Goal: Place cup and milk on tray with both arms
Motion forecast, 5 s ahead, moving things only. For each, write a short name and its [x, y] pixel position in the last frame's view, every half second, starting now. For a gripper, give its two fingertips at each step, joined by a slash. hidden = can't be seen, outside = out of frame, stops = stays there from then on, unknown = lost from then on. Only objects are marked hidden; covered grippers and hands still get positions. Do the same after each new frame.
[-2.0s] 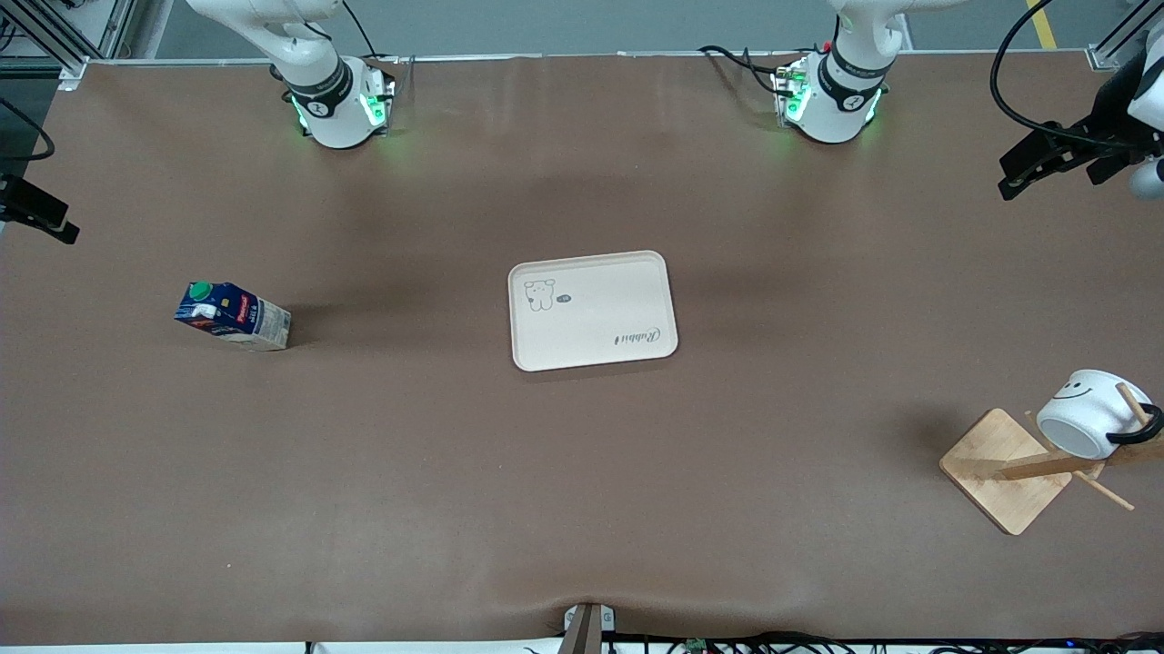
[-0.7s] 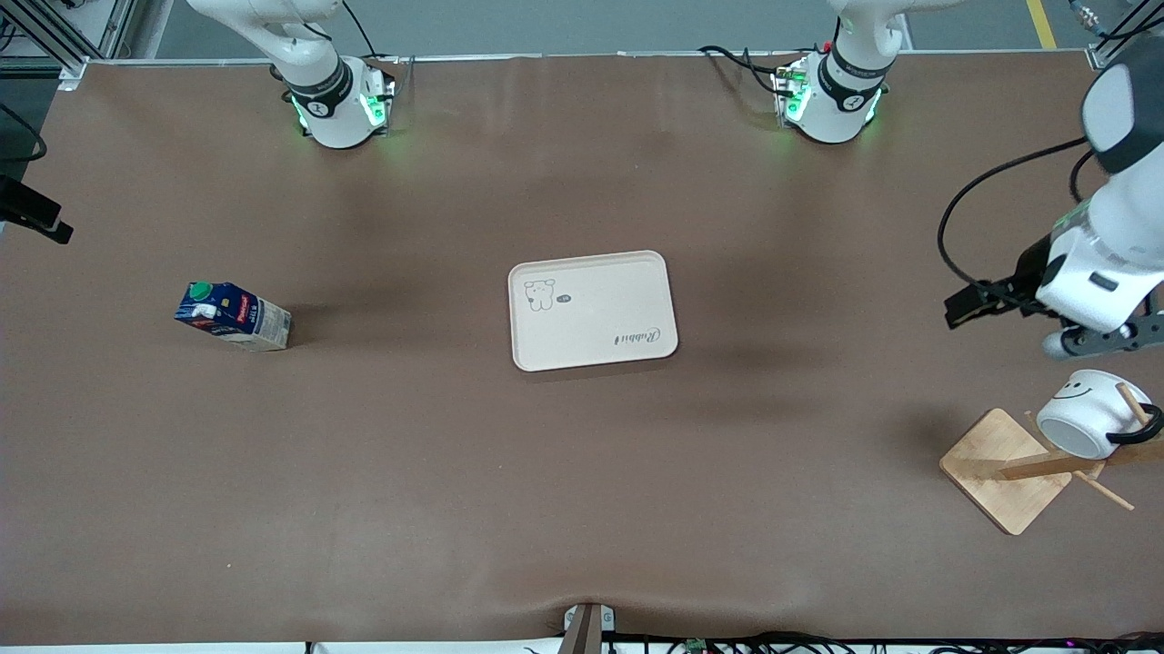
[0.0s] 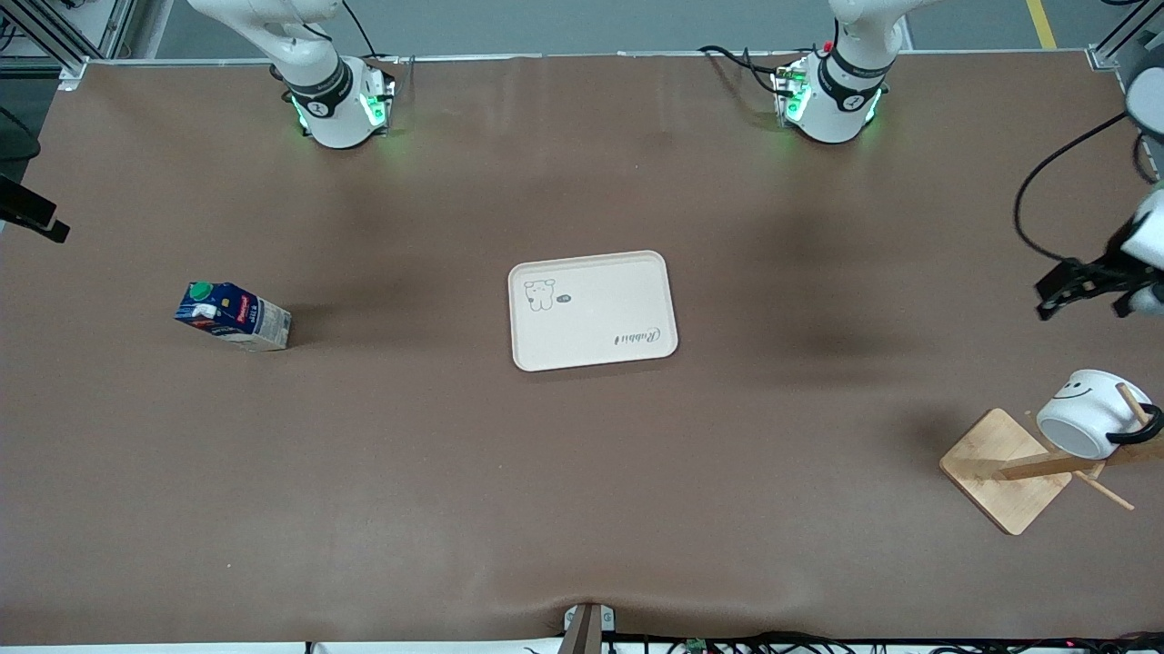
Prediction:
white smiley mug: [1095, 414] [1095, 414] [1095, 414] [1095, 414] [1095, 414] [1090, 421] [1088, 416] [1054, 414] [999, 404] [936, 382] [829, 364]
robot's left gripper: [1044, 315]/[1114, 312] [1078, 310]/[1139, 328] [1081, 341]/[1136, 364] [1088, 361]/[1130, 380] [1083, 373]/[1099, 381] [1075, 381]/[1079, 383] [1064, 379]/[1068, 381] [1039, 372]/[1043, 374] [980, 362]/[985, 363] [915, 339]/[920, 340] [812, 326]/[816, 326]

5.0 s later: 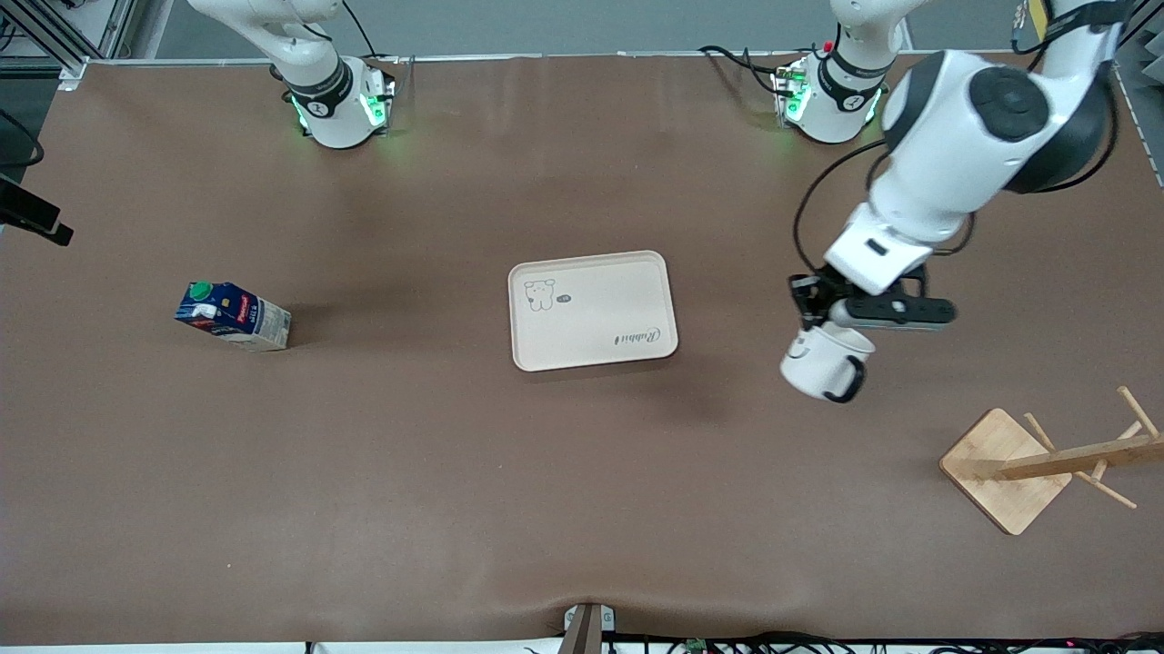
white smiley mug: [824, 363] [723, 329] hidden [640, 276] hidden hidden [638, 273] stops
blue milk carton: [235, 316] [235, 316] [235, 316] [235, 316] [235, 316] [235, 316] [236, 316] [241, 315] [261, 312] [314, 302] [414, 303]
robot's left gripper: [807, 325]/[811, 325] [709, 297]/[712, 296] [627, 259]/[630, 258] [613, 263]/[617, 262] [605, 275]/[627, 266] [619, 296]/[668, 275] [772, 329]/[830, 302] [908, 320]/[975, 297] [989, 283]/[1071, 268] [1011, 231]/[1094, 218] [1024, 227]/[1106, 214]
robot's right gripper: outside/[66, 238] outside/[68, 239] [5, 236]/[78, 243] [48, 268]/[114, 275] [130, 314]/[185, 320] [151, 308]/[204, 314] [181, 308]/[230, 314] [196, 308]/[231, 311] [196, 311]/[231, 311] [256, 296]/[290, 300] [378, 298]/[412, 298]

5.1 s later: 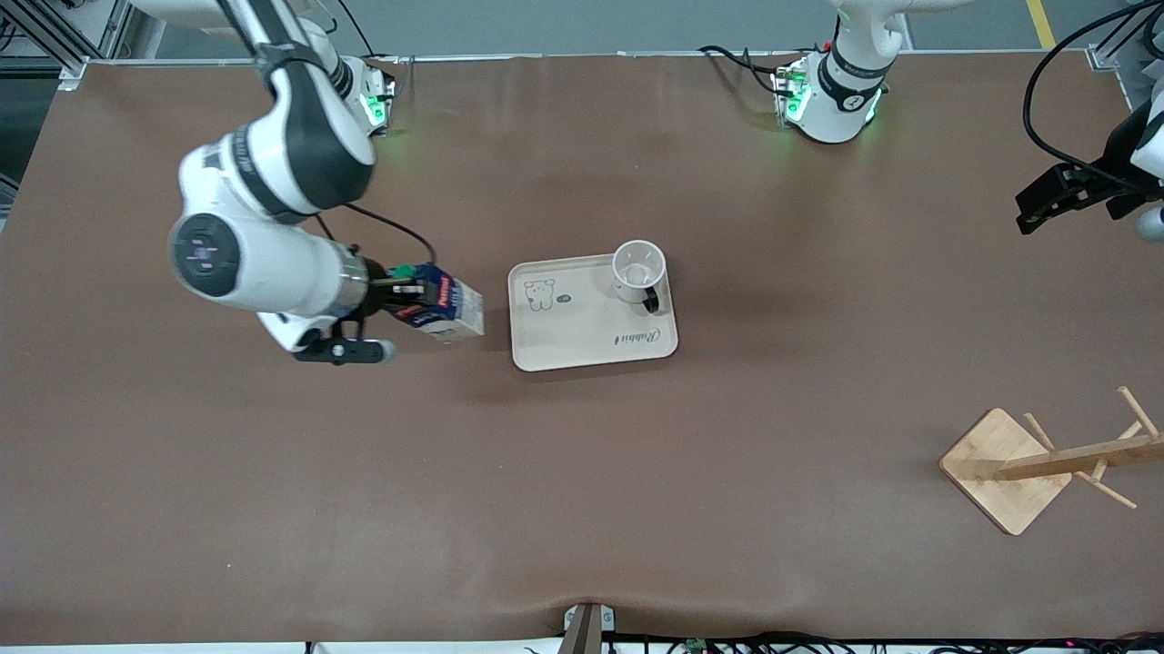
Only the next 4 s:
blue milk carton: [435, 303] [523, 305] [539, 302] stops
robot's left gripper: [1023, 227]/[1105, 214] [1028, 230]/[1110, 216] [1060, 234]/[1142, 218] [1064, 238]/[1145, 222] [1077, 237]/[1159, 220] [1075, 225]/[1157, 209] [1023, 217]/[1102, 206] [996, 212]/[1074, 202] [998, 206]/[1077, 197]
robot's right gripper: [398, 298]/[433, 299] [505, 300]/[539, 302] [521, 296]/[555, 297] [511, 303]/[555, 305] [509, 306]/[561, 308] [506, 313]/[560, 315] [411, 321]/[472, 330] [229, 305]/[298, 322] [104, 256]/[171, 276]

